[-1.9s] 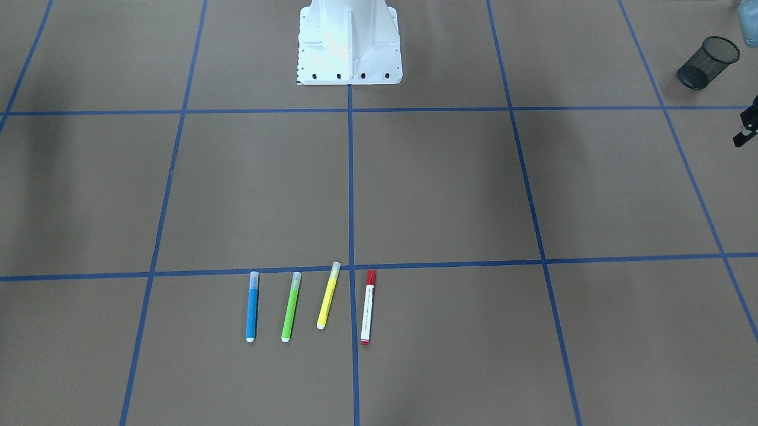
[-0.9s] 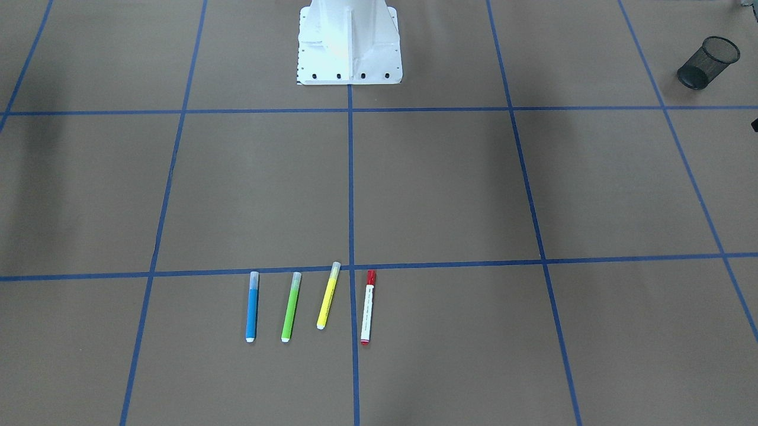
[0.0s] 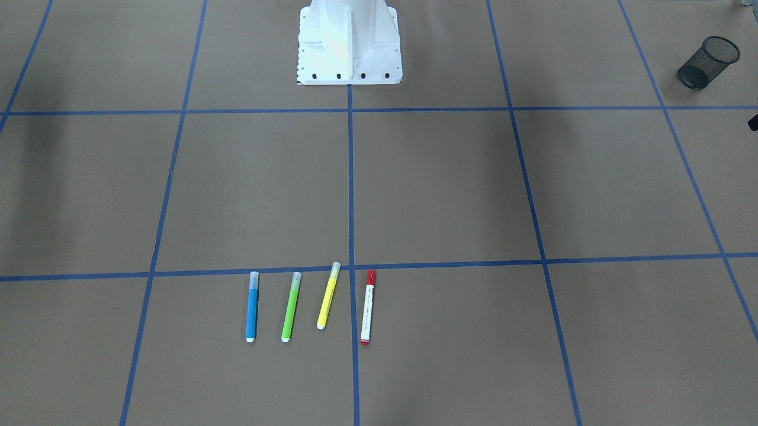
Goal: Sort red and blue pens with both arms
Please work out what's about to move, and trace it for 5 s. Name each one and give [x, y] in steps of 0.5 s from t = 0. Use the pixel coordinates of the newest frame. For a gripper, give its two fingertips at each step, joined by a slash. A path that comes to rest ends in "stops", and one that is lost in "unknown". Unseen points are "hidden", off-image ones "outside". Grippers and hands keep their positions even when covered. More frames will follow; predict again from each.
robot's left gripper: outside/[752, 129] outside/[753, 131] outside/[746, 130] outside/[729, 130] [703, 173]/[661, 161] [607, 209]/[562, 196] [505, 235]/[459, 227] [445, 265]/[400, 259] [409, 287]/[369, 280] [395, 286]/[359, 280] [385, 281]/[362, 277]

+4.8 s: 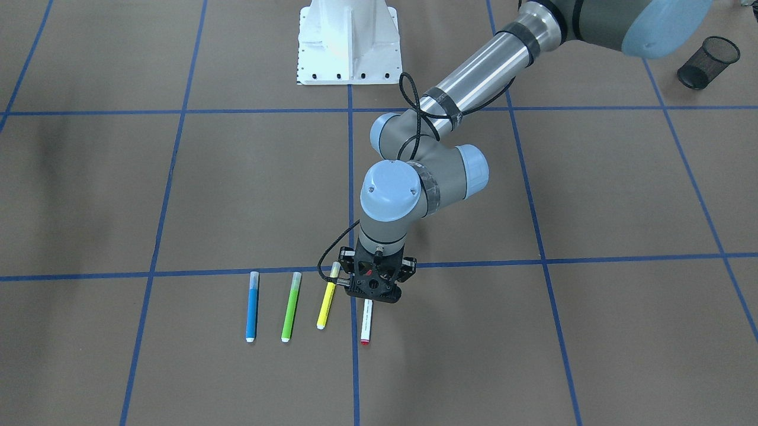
red and white marker: [368, 308] [369, 310] [370, 312] [397, 319] [522, 328] [688, 328] hidden hidden hidden hidden hidden
robot's left gripper: [386, 282]/[361, 277] [384, 280]/[363, 276] [375, 279]/[367, 278] [390, 283]/[382, 283] [502, 297]/[493, 298] [670, 300]/[661, 300] outside outside outside outside outside
robot's right gripper: outside outside outside outside outside outside outside [1, 212]/outside [6, 213]/outside [7, 215]/outside [16, 229]/outside

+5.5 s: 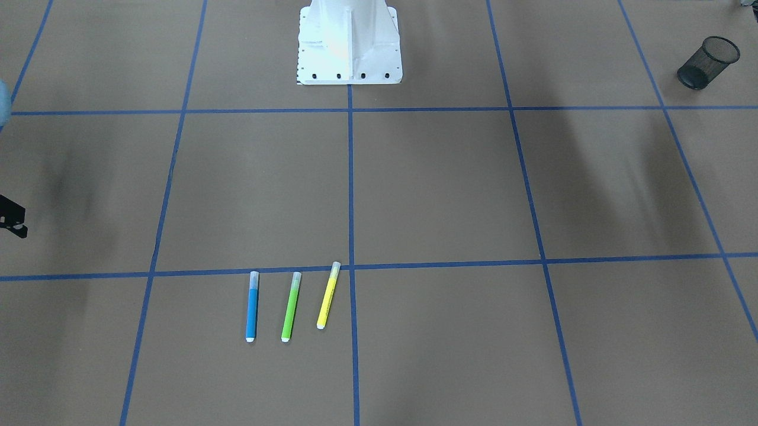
red and white marker: hidden hidden hidden [733, 28] [723, 39] [713, 50] stops
robot's left gripper: outside outside outside/[743, 2] [741, 3]/[737, 6] [753, 23]/[740, 32] outside outside outside stops
robot's right gripper: [29, 230]/outside [33, 231]/outside [33, 231]/outside [33, 231]/outside [43, 235]/outside [108, 242]/[59, 248] [178, 242]/[133, 246] [216, 243]/[172, 247] [238, 247]/[196, 249] [255, 261]/[215, 262] [271, 274]/[234, 275]

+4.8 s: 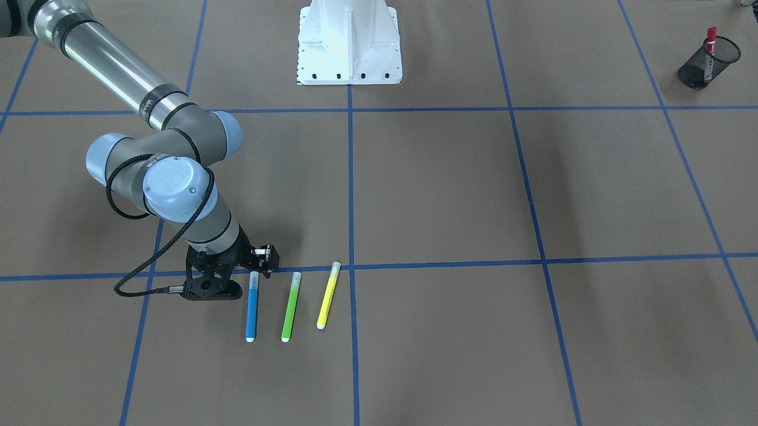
blue marker: [252, 306] [252, 306] [247, 307] [209, 316] [98, 316] hidden hidden hidden hidden hidden hidden
robot's right gripper: [267, 271]/[229, 272] [269, 280]/[240, 280] [260, 280]/[253, 280] [229, 286]/[221, 286] [118, 289]/[108, 290] [4, 237]/outside outside outside outside outside outside

